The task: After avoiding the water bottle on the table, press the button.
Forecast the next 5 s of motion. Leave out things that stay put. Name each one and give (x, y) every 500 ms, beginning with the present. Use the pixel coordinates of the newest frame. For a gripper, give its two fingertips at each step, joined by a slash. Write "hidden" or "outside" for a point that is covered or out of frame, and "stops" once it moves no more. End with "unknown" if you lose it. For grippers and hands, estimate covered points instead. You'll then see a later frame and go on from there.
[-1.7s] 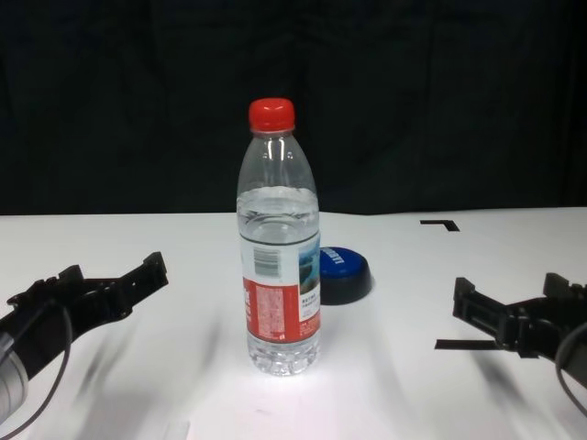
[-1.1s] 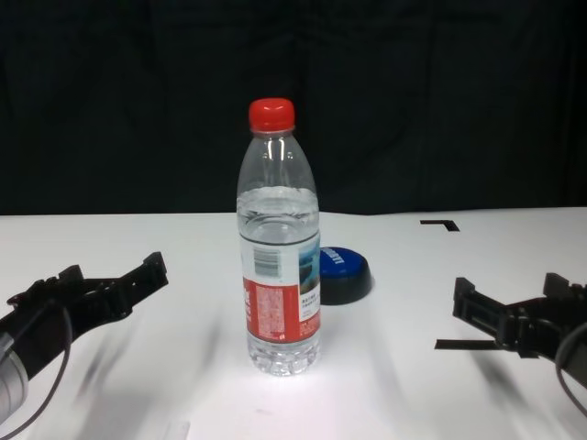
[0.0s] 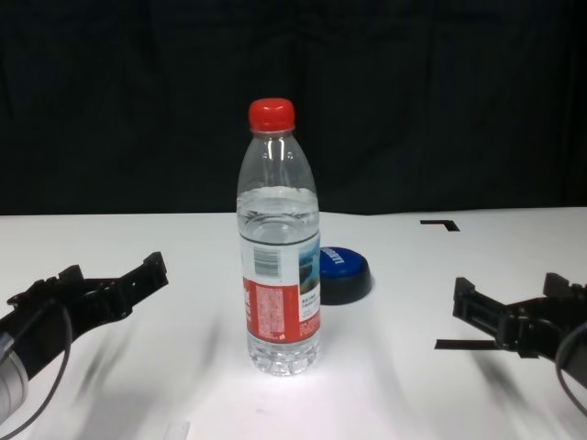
left gripper: (73, 271)/(157, 259) (73, 271)/(157, 259) (73, 271)/(157, 259) (75, 271)/(159, 260) (76, 271)/(163, 262) (54, 271)/(143, 267) (61, 280)/(152, 283) (85, 289)/(176, 302) (108, 294)/(200, 318) (132, 299)/(223, 335) (144, 300)/(234, 339)

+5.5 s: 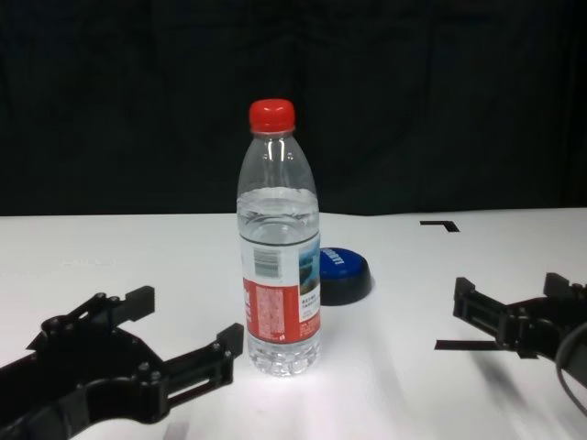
left gripper: (150, 298)/(238, 335) (160, 276)/(242, 307) (180, 250)/(259, 277) (193, 252)/(272, 279) (187, 264)/(265, 291) (184, 264)/(261, 289) (184, 263)/(261, 289) (184, 263)/(262, 289) (184, 262)/(262, 289) (137, 243)/(214, 267) (89, 224)/(166, 245)

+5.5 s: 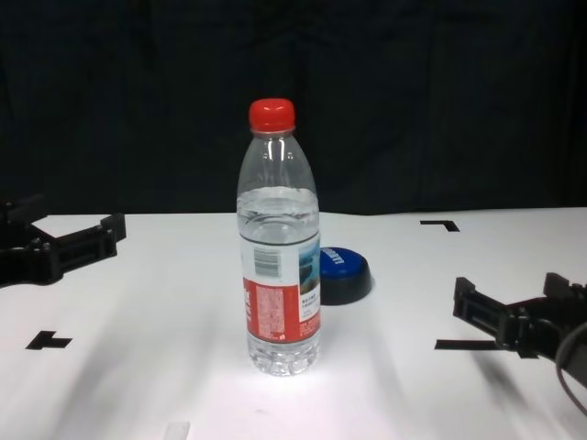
left gripper: (41, 204)/(118, 224) (57, 193)/(130, 212) (74, 183)/(144, 202) (94, 177)/(161, 195) (116, 172)/(186, 189) (136, 160)/(205, 178) (149, 144)/(216, 163) (161, 126)/(225, 147) (166, 132)/(229, 153) (172, 162)/(237, 181) (178, 186)/(245, 204)

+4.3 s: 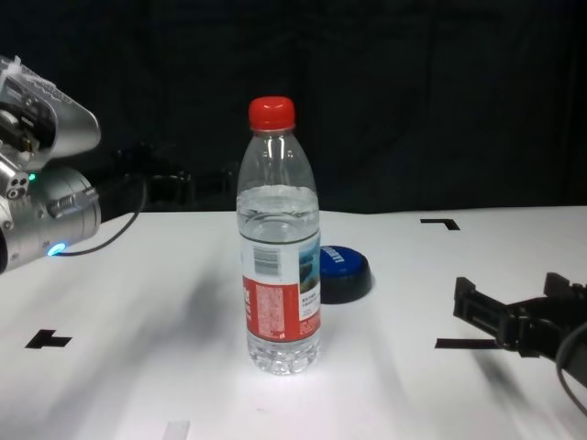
left gripper: (171, 148)/(234, 169) (174, 181)/(241, 200) (183, 192)/(250, 211) (193, 187)/(260, 206) (203, 170)/(269, 191) (219, 155)/(280, 179) (227, 148)/(286, 173) (232, 156)/(291, 181) (235, 166)/(294, 193) (237, 169)/(295, 197) (238, 164)/(294, 192)

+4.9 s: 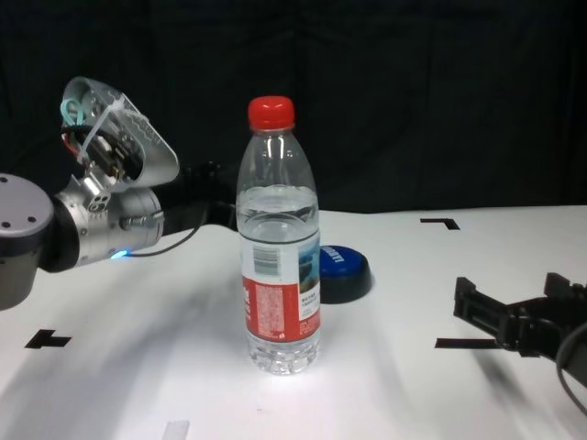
left gripper: (238, 169)/(294, 196) (238, 147)/(294, 174) (246, 148)/(302, 176) (253, 155)/(308, 183) (255, 165)/(310, 194) (256, 175)/(310, 205) (255, 183)/(309, 214) (253, 192)/(305, 225) (250, 199)/(302, 234) (236, 191)/(289, 226) (212, 179)/(263, 214)

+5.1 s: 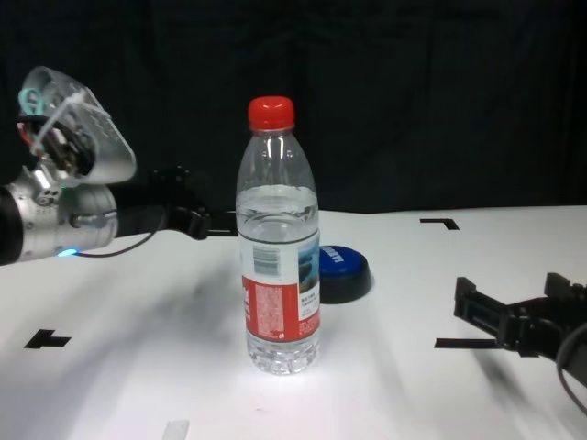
left gripper: (207, 176)/(258, 212) (168, 171)/(216, 208) (125, 166)/(178, 198) (86, 171)/(147, 196) (50, 172)/(115, 192) (44, 199)/(115, 214) (70, 227)/(147, 243) (84, 253)/(168, 269) (97, 266)/(184, 289) (103, 268)/(192, 298) (110, 274)/(202, 301)

